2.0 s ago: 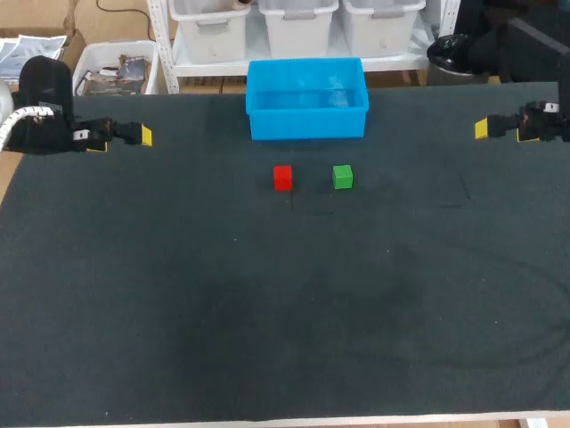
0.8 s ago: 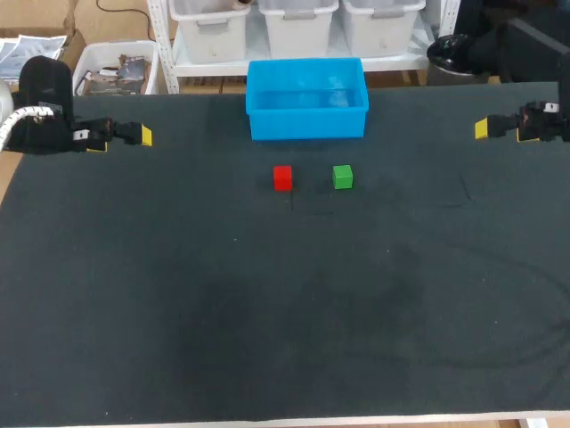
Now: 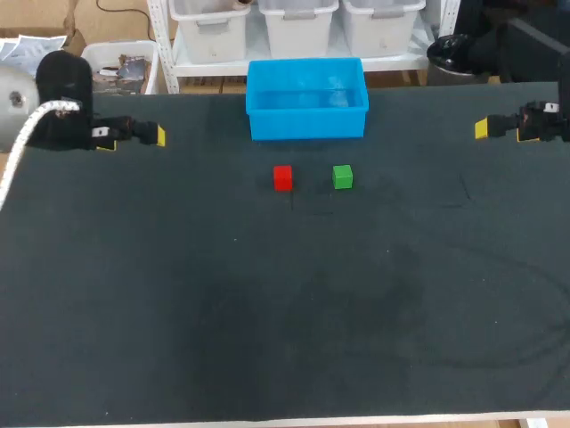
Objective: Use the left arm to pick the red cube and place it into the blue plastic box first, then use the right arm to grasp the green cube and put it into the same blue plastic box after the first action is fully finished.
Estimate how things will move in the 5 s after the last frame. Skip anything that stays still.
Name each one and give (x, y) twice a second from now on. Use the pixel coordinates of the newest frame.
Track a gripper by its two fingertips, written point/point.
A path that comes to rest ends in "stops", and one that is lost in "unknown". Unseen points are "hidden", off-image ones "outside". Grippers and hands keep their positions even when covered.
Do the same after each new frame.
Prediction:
left gripper: (165, 138)/(116, 145) (188, 133)/(134, 140) (215, 131)/(157, 136) (242, 131)/(182, 134) (263, 129)/(204, 134) (279, 134)/(220, 137) (293, 134)/(235, 138) (302, 133)/(244, 137) (303, 131)/(245, 136) (303, 129)/(246, 135) (303, 143)/(247, 148)

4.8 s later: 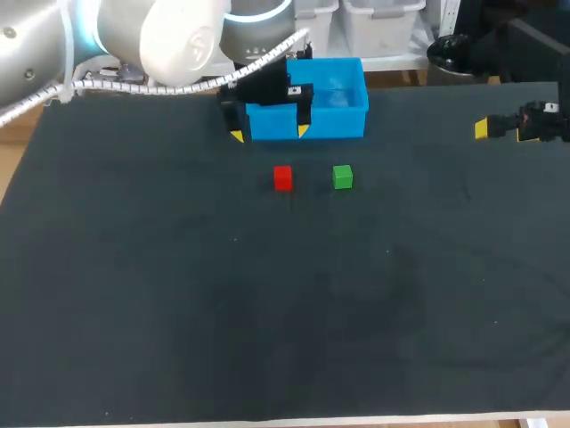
red cube: (282, 178) (282, 178) (282, 178) (282, 178) (281, 178) (280, 178) (279, 169) (281, 141) (283, 109) (283, 79) (283, 49)
left gripper: (300, 137)/(243, 143) (306, 152)/(253, 156) (307, 174)/(255, 177) (301, 180)/(249, 185) (297, 184)/(257, 188) (292, 187)/(265, 190) (289, 181)/(269, 182) (291, 154)/(270, 155) (296, 122)/(273, 124) (296, 91)/(274, 94) (297, 59)/(276, 64)

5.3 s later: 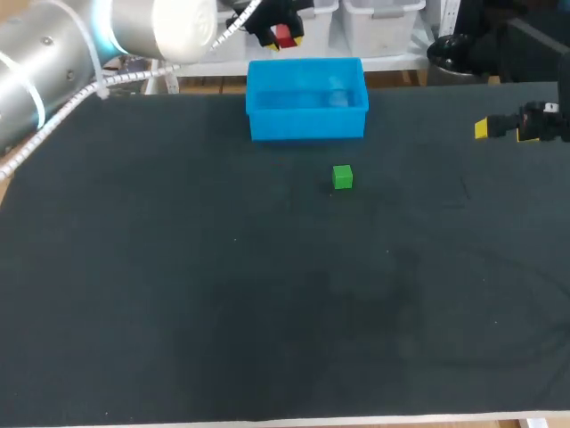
red cube: (285, 37) (285, 49) (283, 65) (276, 83) (266, 108) (266, 108) (266, 108) hidden hidden (266, 108) (266, 108)
left gripper: (298, 45)/(278, 51) (298, 57)/(279, 64) (295, 73)/(277, 79) (301, 72)/(271, 81) (313, 64)/(265, 78) (313, 70)/(263, 78) (311, 79)/(259, 86) (297, 92)/(248, 95) (283, 105)/(238, 104) (266, 116)/(228, 107) (248, 125)/(221, 105)

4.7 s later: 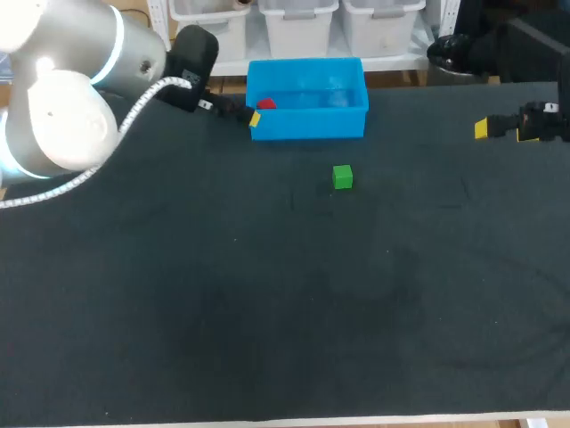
left gripper: (257, 121)/(224, 106) (241, 128)/(219, 104) (233, 135)/(216, 110) stops
right gripper: (476, 131)/(518, 136) (476, 131)/(518, 136) (476, 131)/(518, 136) (476, 131)/(518, 136) (476, 131)/(518, 136) (446, 128)/(489, 132) (415, 126)/(460, 128) (389, 127)/(435, 127) (364, 131)/(413, 129) (339, 136)/(390, 131) (333, 142)/(386, 136)

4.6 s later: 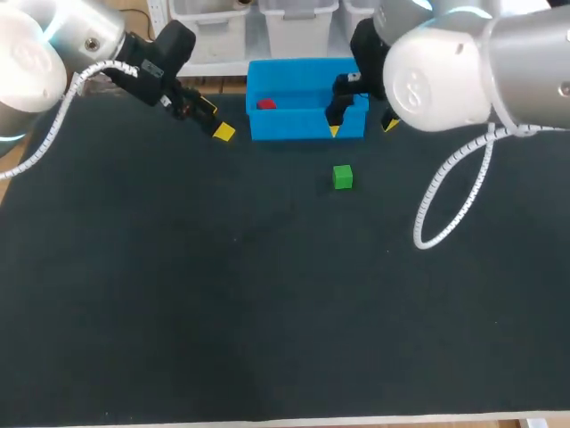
right gripper: (334, 136)/(386, 131) (333, 143)/(386, 137) (331, 150)/(386, 143) (330, 158)/(385, 150) (325, 169)/(381, 160) (323, 180)/(375, 171) (322, 181)/(373, 172) (314, 182)/(365, 174) (314, 188)/(364, 181) (317, 190)/(367, 184) (319, 189)/(369, 184)

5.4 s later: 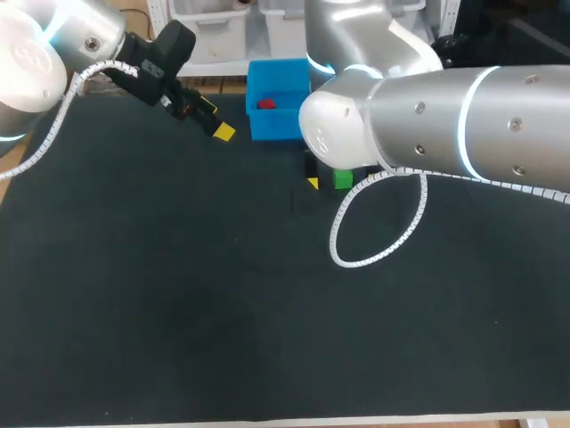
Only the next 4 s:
green cube: (343, 177) (344, 177) (347, 176) (354, 149) (359, 124) (362, 99) (359, 75) (353, 61) (344, 59)
right gripper: (318, 189)/(369, 185) (333, 188)/(356, 186) (338, 187)/(357, 185) (343, 161)/(364, 158) (349, 135)/(369, 132) (351, 111)/(371, 107) (347, 86)/(367, 83) (341, 71)/(362, 68) (332, 68)/(352, 67)

